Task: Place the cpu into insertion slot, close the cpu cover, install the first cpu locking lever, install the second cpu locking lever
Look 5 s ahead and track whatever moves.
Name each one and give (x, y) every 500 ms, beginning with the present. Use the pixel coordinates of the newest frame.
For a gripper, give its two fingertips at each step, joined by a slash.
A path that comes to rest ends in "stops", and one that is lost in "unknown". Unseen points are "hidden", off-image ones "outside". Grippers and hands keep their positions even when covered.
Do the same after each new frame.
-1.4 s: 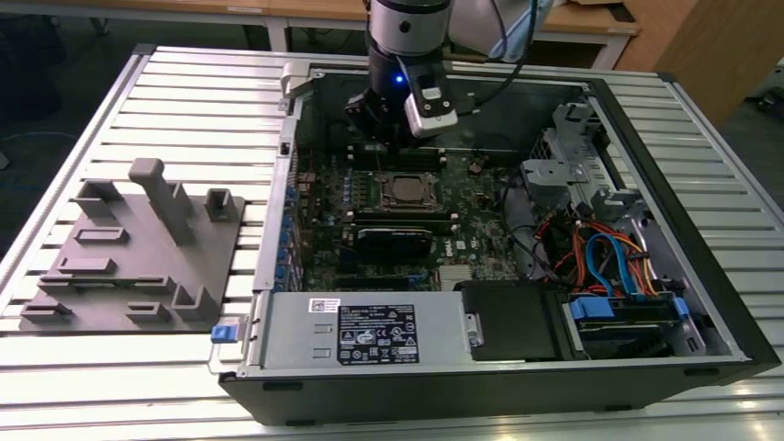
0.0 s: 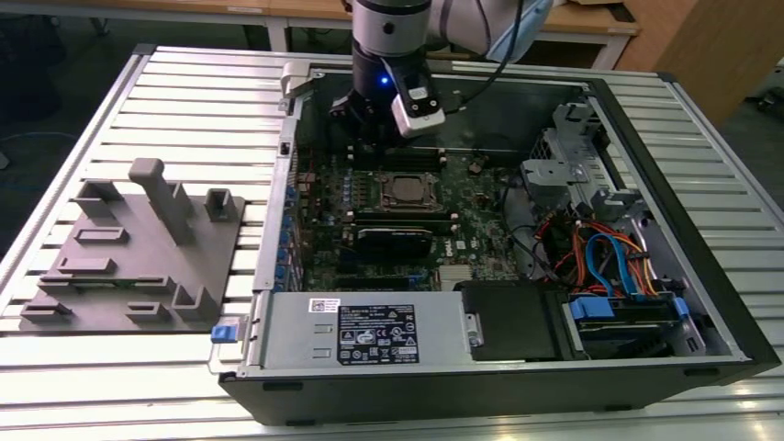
gripper: (379, 173)/(378, 173) (375, 173)/(374, 173) (372, 173)/(371, 173) (371, 172)/(370, 172) (371, 169)/(370, 169) (369, 167)/(368, 167) (367, 165)/(366, 165) stops

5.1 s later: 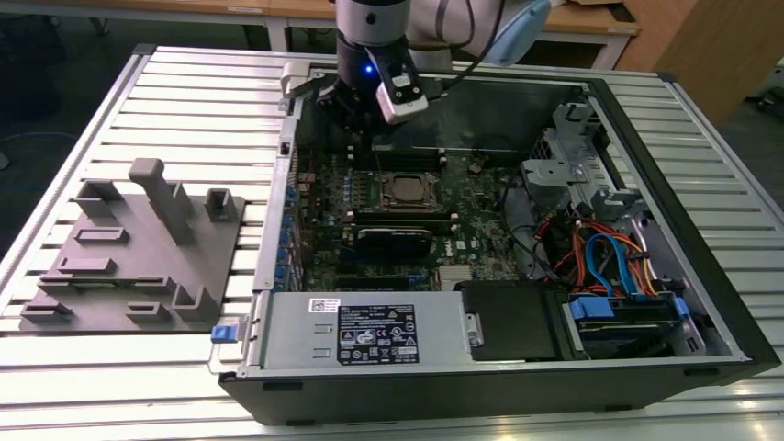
metal cpu locking lever: (376, 154) (377, 154) (377, 154) (378, 154) (378, 154) (381, 154) (384, 153) (389, 154) (401, 160) stops
gripper: (366, 160)/(365, 160) (366, 159)/(365, 159) (366, 157)/(365, 157) (368, 156)/(367, 156) (370, 156)/(369, 156) (373, 156)/(373, 156) (378, 156)/(377, 156) (382, 156)/(381, 156) stops

